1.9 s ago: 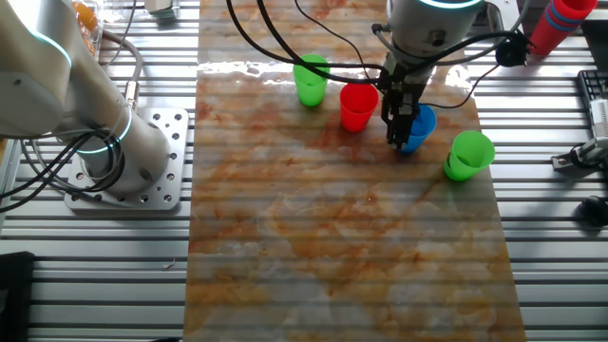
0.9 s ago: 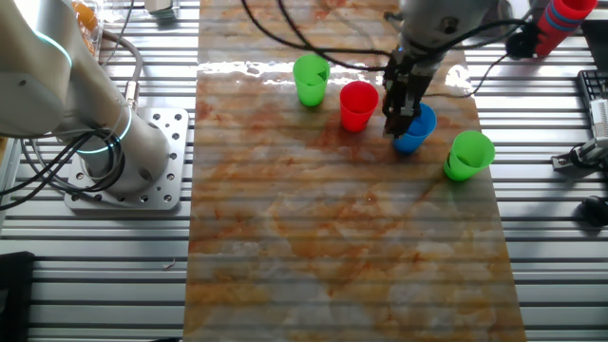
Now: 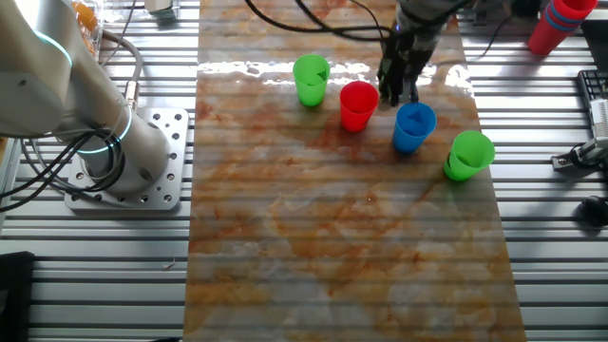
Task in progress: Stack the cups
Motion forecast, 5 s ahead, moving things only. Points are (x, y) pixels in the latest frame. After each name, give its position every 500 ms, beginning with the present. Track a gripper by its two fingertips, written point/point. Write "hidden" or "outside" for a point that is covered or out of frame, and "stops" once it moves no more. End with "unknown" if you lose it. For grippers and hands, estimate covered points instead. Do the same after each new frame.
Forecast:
gripper: (383, 105)/(383, 105) (384, 86)/(384, 86) (393, 68)/(393, 68) (393, 68)/(393, 68) (391, 71)/(391, 71) (391, 71)/(391, 71) (392, 71)/(392, 71) (383, 66)/(383, 66) (338, 48)/(338, 48) (332, 59)/(332, 59) (332, 59)/(333, 59)

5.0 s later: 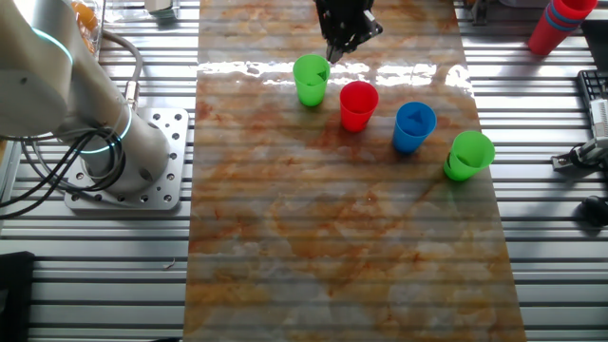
green plastic cup: (311, 80) (311, 80) (311, 80) (311, 80) (311, 80) (311, 80) (311, 80) (313, 76) (314, 65) (328, 44) (348, 47)
gripper: (332, 59)/(333, 59) (323, 55)/(330, 62) (323, 53)/(329, 60) (324, 66)/(329, 73) (320, 72)/(325, 79) (321, 75)/(326, 82) (323, 81)/(328, 88) (325, 80)/(327, 82) (323, 66)/(323, 67) (340, 43)/(340, 43) (364, 46)/(364, 46)

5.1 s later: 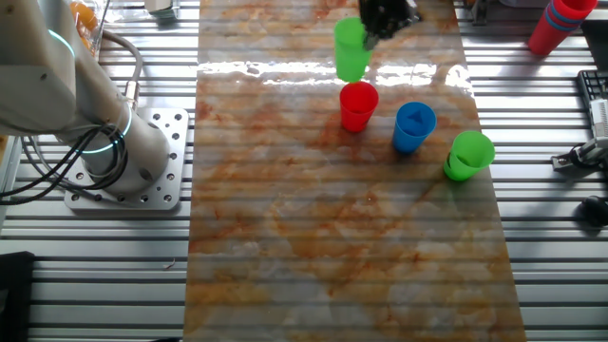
green plastic cup: (352, 49) (357, 67) (358, 73) (361, 74) (358, 99) stops
gripper: (369, 48)/(369, 49) (371, 70)/(372, 70) (373, 72)/(373, 72) (376, 74)/(376, 74) (372, 74)/(378, 79) (374, 73)/(382, 79) (383, 83)/(391, 89) (386, 87)/(393, 93) (385, 88)/(392, 94) (386, 86)/(393, 93) (399, 100)/(406, 107)

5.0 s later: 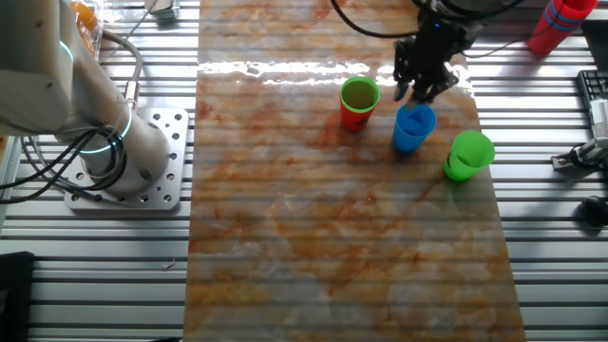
blue plastic cup: (414, 127) (414, 127) (414, 127) (414, 127) (414, 126) (415, 119) (413, 114) (410, 110) (407, 105) (411, 94) (402, 76)
gripper: (399, 100)/(406, 107) (403, 105)/(411, 111) (401, 105)/(408, 111) (401, 103)/(408, 109) (403, 107)/(403, 107) (405, 101)/(405, 101) (392, 85)/(393, 86) (390, 88)/(390, 88) (392, 87)/(392, 87) (396, 77)/(396, 78) (384, 54)/(384, 54)

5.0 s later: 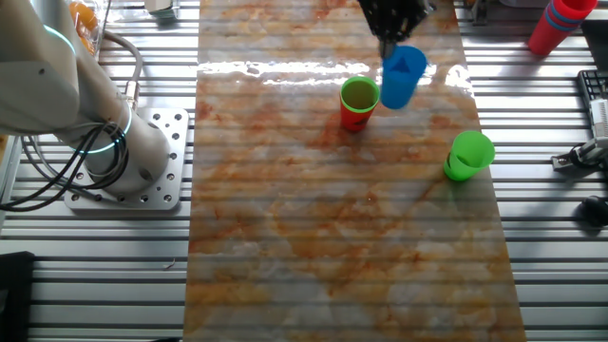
blue plastic cup: (402, 76) (384, 68) (371, 69) (365, 78) (362, 89) (359, 97) stops
gripper: (379, 50)/(379, 50) (362, 39)/(363, 40) (352, 51)/(353, 51) (353, 51)/(353, 51) (354, 46)/(361, 49) (385, 50)/(404, 58) (410, 82)/(429, 90) (416, 88)/(425, 93) (423, 98)/(432, 104) (443, 123)/(452, 128) (458, 140)/(467, 145)

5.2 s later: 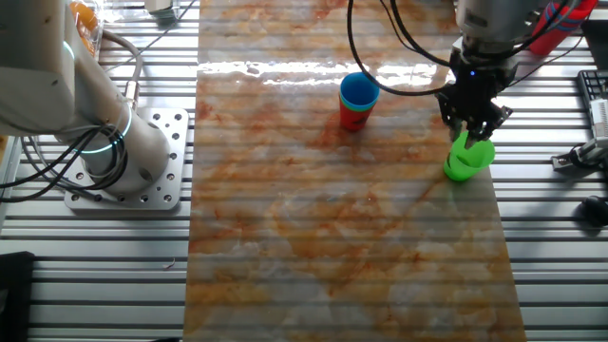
green plastic cup: (469, 156) (469, 156) (469, 156) (470, 154) (465, 142) (451, 121) (436, 99) (429, 90) (409, 74) (384, 59) (378, 63)
gripper: (457, 139)/(467, 144) (452, 133)/(462, 138) (452, 138)/(462, 143) (455, 138)/(460, 140) (458, 130)/(458, 130) (433, 96)/(434, 96) (419, 79)/(419, 79) (416, 75)/(416, 75) (386, 35)/(386, 35) (367, 40)/(368, 40) (359, 40)/(360, 40)

